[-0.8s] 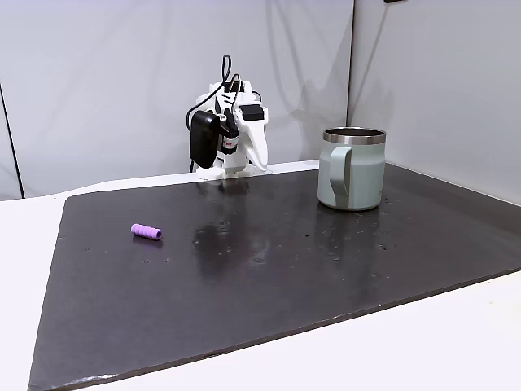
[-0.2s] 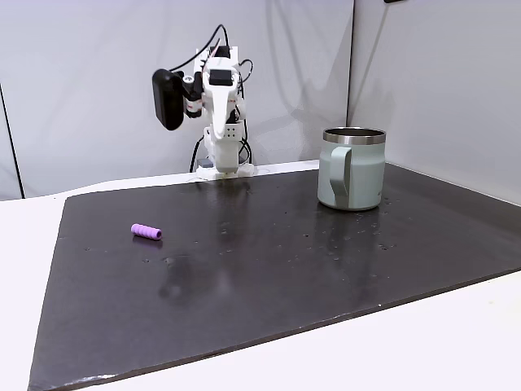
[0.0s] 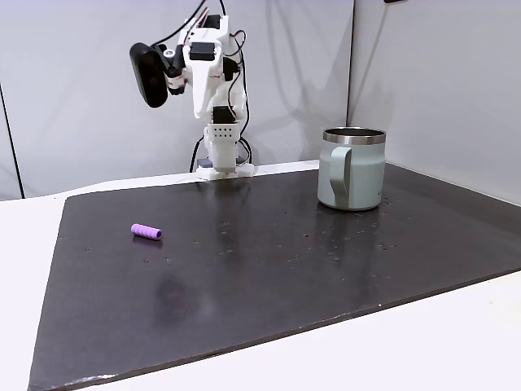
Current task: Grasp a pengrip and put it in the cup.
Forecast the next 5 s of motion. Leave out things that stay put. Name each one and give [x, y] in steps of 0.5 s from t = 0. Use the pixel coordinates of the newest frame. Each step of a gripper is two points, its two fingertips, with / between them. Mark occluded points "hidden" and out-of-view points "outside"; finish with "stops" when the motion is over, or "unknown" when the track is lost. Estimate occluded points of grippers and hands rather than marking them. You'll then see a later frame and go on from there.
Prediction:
purple pen grip: [147, 232] [147, 232] [147, 232] [147, 232] [151, 229] [157, 217] [196, 166] [282, 100] [349, 88] [360, 125] hidden
white robot gripper: [198, 117]/[200, 116] [134, 125]/[148, 133] [121, 167]/[137, 169] [137, 217]/[151, 209] [148, 231]/[157, 222] [155, 220]/[160, 215] [195, 169]/[197, 165] [283, 101]/[280, 101] [353, 88]/[345, 89] [369, 96]/[353, 102] [374, 97]/[354, 103]

